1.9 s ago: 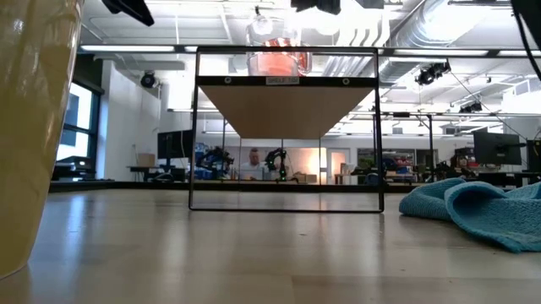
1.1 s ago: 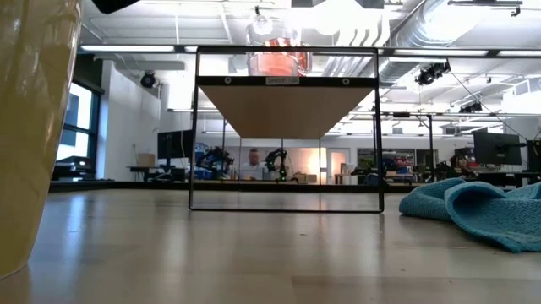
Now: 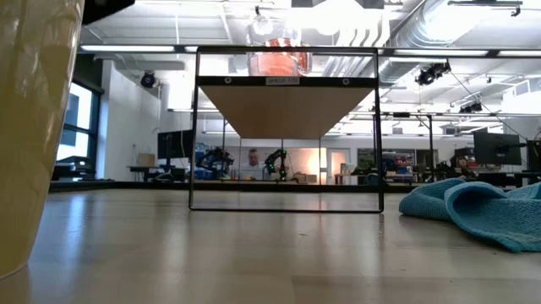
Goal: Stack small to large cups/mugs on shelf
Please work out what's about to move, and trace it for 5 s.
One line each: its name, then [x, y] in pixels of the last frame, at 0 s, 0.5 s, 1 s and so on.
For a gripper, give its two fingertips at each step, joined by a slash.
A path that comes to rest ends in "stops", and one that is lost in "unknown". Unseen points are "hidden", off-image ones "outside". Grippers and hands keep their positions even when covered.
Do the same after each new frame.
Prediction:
yellow mug: [17, 114] [17, 114] [17, 114] [13, 107] [8, 100] [4, 93] [21, 80] [55, 55] [76, 25] [113, 25] [153, 32]
robot's left gripper: outside [45, 17]/outside [15, 19]/outside [15, 30]/outside [14, 63]/outside [29, 61]/[22, 57] [72, 49]/[71, 48] [115, 43]/[114, 42] [123, 5]/[123, 5] [135, 8]/[135, 8] [164, 25]/[164, 25]

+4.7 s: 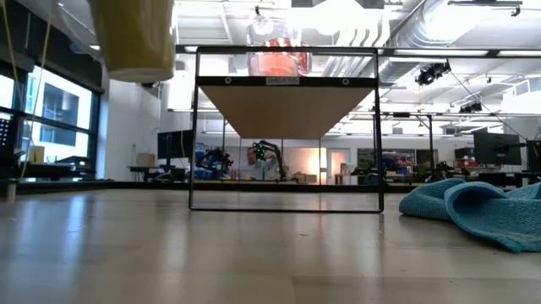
yellow mug: [133, 27] [167, 35] [201, 42] [220, 60] [229, 63] [240, 61] [253, 59] [261, 61] [266, 65] hidden hidden
robot's left gripper: [149, 14]/[148, 13] [177, 22]/[177, 22] [201, 32]/[201, 32] [221, 53]/[221, 53] [235, 56]/[235, 56] [247, 51]/[247, 51] [263, 54]/[263, 54] [271, 50]/[271, 50] [278, 54]/[278, 54] [275, 66]/[275, 66] [277, 79]/[277, 79]

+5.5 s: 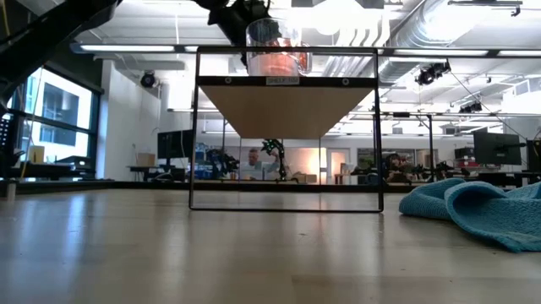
robot's left gripper: [275, 81]/[275, 81] [277, 80]/[277, 79] [278, 78]/[278, 78] [279, 77]/[279, 75] [280, 76]/[280, 75] [282, 75]/[282, 74] [282, 79]/[282, 78] [282, 88]/[283, 87] [285, 85]/[285, 83] [289, 82]/[289, 80] [289, 64]/[289, 63]

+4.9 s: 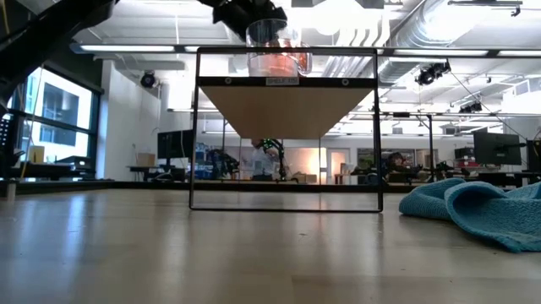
robot's left gripper: [290, 68]/[290, 67] [274, 15]/[274, 14] outside outside outside outside outside [206, 7]/[207, 3] outside outside outside

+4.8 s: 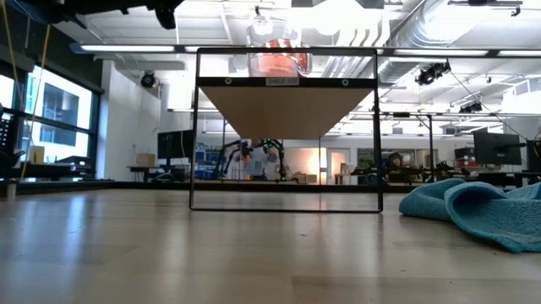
robot's left gripper: outside outside outside outside outside [143, 21]/[143, 18] [141, 18]/[141, 15] [138, 12]/[134, 9] [138, 40]/[133, 36] [141, 53]/[136, 50] [142, 46]/[138, 42]
robot's right gripper: outside outside/[504, 12] [496, 31]/[479, 40] [468, 25]/[457, 31] [443, 14]/[439, 18] [428, 30]/[429, 33] [425, 34]/[426, 36] [428, 31]/[424, 35] [433, 43]/[427, 48] [421, 56]/[417, 60] [421, 54]/[417, 58]

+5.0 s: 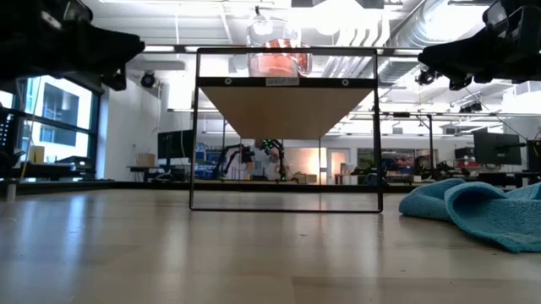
robot's left gripper: [143, 46]/[140, 42] [157, 48]/[155, 44] [148, 70]/[143, 67] [150, 44]/[147, 41] [140, 30]/[138, 27] [132, 15]/[130, 11] [108, 10]/[101, 5] [114, 41]/[107, 37] [124, 51]/[119, 48] stops
robot's right gripper: [421, 54]/[417, 58] [421, 54]/[417, 58] [420, 59]/[417, 63] [420, 62]/[416, 66] [420, 64]/[416, 67] [420, 63]/[416, 66] [420, 61]/[416, 65] [420, 64]/[416, 68] [423, 73]/[419, 78] [431, 71]/[424, 77] [445, 62]/[435, 67]

